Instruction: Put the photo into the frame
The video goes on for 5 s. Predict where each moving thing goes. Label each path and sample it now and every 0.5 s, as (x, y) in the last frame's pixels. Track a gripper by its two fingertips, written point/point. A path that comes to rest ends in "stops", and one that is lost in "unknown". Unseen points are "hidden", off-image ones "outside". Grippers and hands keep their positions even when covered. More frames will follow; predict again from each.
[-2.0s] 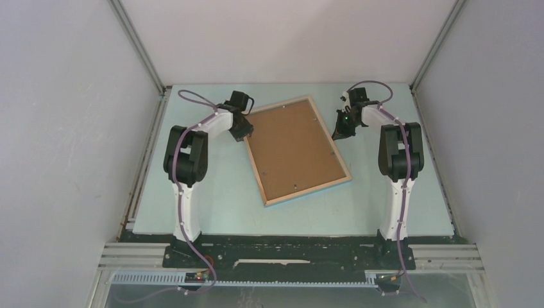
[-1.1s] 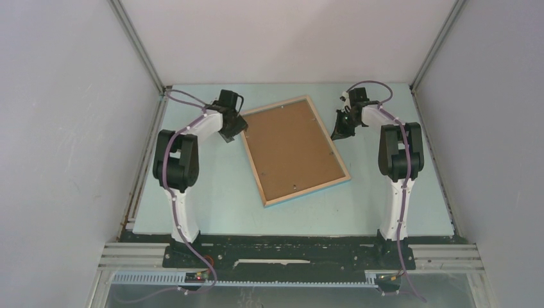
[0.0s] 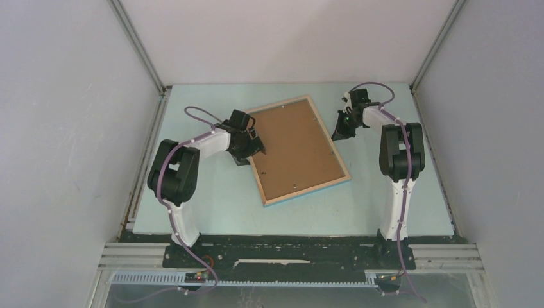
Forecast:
robot's left gripper: (249, 163)/(265, 153) (252, 181)/(265, 170) (259, 185)/(267, 174) (259, 180)/(265, 175) (251, 175)/(264, 171) (253, 175)/(263, 172) (251, 178)/(264, 174) (253, 177)/(263, 175) (254, 176)/(259, 175) (249, 175)/(256, 175) (247, 172)/(262, 170)

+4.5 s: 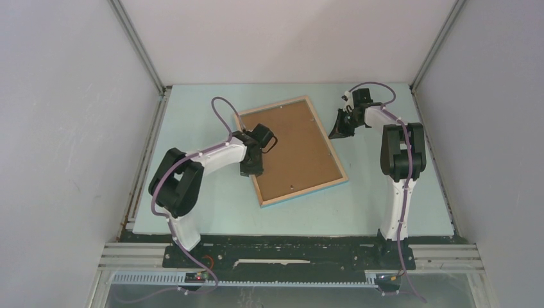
blue wooden picture frame with photo: (288, 149) (287, 149) (286, 150) (286, 151) (292, 158) (293, 159) (293, 159) (293, 159) (294, 155) stops
robot's left gripper: (248, 175)/(255, 175) (246, 173)/(263, 171) (248, 168)/(263, 161) (246, 162)/(261, 154) (251, 143)/(266, 136) (238, 152)/(256, 144) (248, 196)/(265, 186) (254, 203)/(271, 191) (255, 194)/(272, 180) (251, 188)/(267, 174) (249, 188)/(265, 176)
robot's right gripper: (330, 137)/(330, 137) (330, 139)/(330, 139) (334, 150)/(334, 150) (334, 165)/(338, 167) (316, 195)/(322, 197) (329, 158)/(345, 162) (322, 104)/(337, 108) (325, 123)/(339, 125) (332, 125)/(338, 126) (332, 123)/(346, 126) (333, 124)/(346, 126)

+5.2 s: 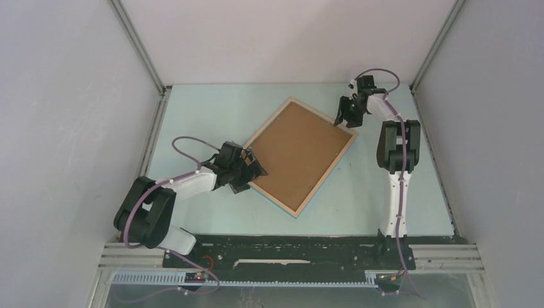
robot's left gripper: (249, 186)/(266, 173) (243, 170)/(263, 160) (235, 162)/(255, 154) (232, 166)/(251, 154) (239, 176)/(254, 161) (235, 177)/(249, 164) (234, 171)/(248, 158) (237, 169)/(247, 159) (239, 165)/(241, 163) (234, 160)/(239, 158) (230, 173)/(248, 165)
robot's right gripper: (335, 125)/(345, 128) (346, 138)/(352, 140) (349, 149)/(362, 152) (341, 126)/(356, 128) (334, 127)/(344, 128) stops

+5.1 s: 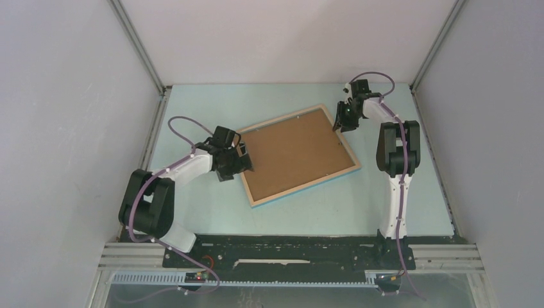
blue wooden picture frame with photo: (292, 153) (302, 153) (311, 152) (313, 152) (306, 156) (297, 159) (294, 157) (294, 157) (293, 160) (291, 161) (286, 161)
robot's left gripper: (234, 177)/(252, 169) (250, 183)/(269, 176) (281, 201)/(300, 197) (264, 190)/(284, 188) (249, 193)/(269, 193) (244, 192)/(264, 191) (242, 191)/(263, 191) (235, 196)/(257, 196) (248, 192)/(267, 191) (281, 199)/(295, 215) (288, 189)/(302, 214)
robot's right gripper: (335, 130)/(342, 131) (342, 137)/(359, 141) (353, 167)/(370, 177) (340, 176)/(352, 184) (338, 174)/(339, 175) (337, 167)/(337, 167) (335, 160)/(336, 161) (329, 167)/(338, 170) (332, 177)/(332, 177) (330, 180)/(330, 180) (329, 173)/(329, 173)

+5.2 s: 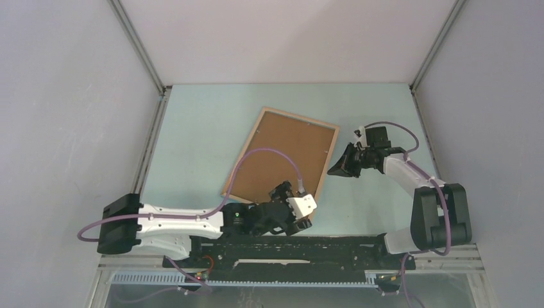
blue wooden picture frame with photo: (283, 162) (283, 162) (283, 162) (283, 162) (283, 161) (284, 159) (287, 156) (288, 155) (289, 154) (290, 152) (291, 148)
robot's left gripper: (291, 191)/(304, 216) (288, 190)/(306, 210) (265, 180)/(283, 198) (258, 182)/(276, 199) (257, 181)/(275, 198) (264, 187)/(282, 206) (281, 198)/(293, 222) (293, 199)/(300, 222) (303, 192)/(307, 206) (305, 188)/(305, 195) (305, 186)/(306, 188)
robot's right gripper: (329, 172)/(329, 172) (318, 181)/(334, 186) (308, 201)/(323, 204) (312, 205)/(317, 206) (313, 207)/(313, 207) (316, 199)/(316, 199) (319, 196)/(319, 196) (321, 195)/(321, 195) (323, 194)/(323, 194) (322, 192)/(322, 192) (317, 179)/(331, 186)

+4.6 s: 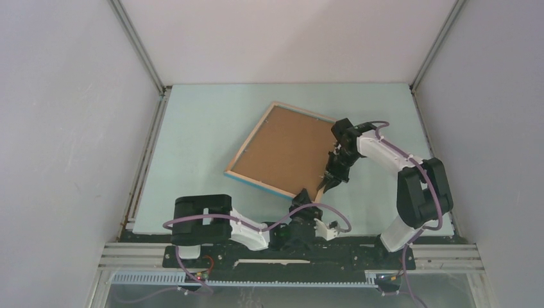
blue wooden picture frame with photo: (290, 151) (291, 146) (299, 136) (296, 123) (270, 122) (259, 124) (248, 127) (239, 131) (235, 137) stops
robot's left gripper: (305, 190)/(305, 194) (305, 183)/(306, 185) (300, 172)/(302, 175) (267, 142)/(270, 144) (222, 132)/(224, 131) (197, 139)/(197, 137) (191, 137)/(191, 134) (189, 141)/(189, 138) (169, 170)/(176, 149) (216, 136)/(237, 130) (182, 123)/(203, 135)
robot's right gripper: (322, 191)/(322, 191) (320, 171)/(340, 180) (367, 145)/(390, 152) (366, 152)/(388, 158) (358, 162)/(379, 167) (358, 164)/(380, 168) (361, 168)/(385, 170) (360, 168)/(384, 170) (361, 165)/(385, 167) (374, 168)/(400, 168) (404, 172)/(433, 171)

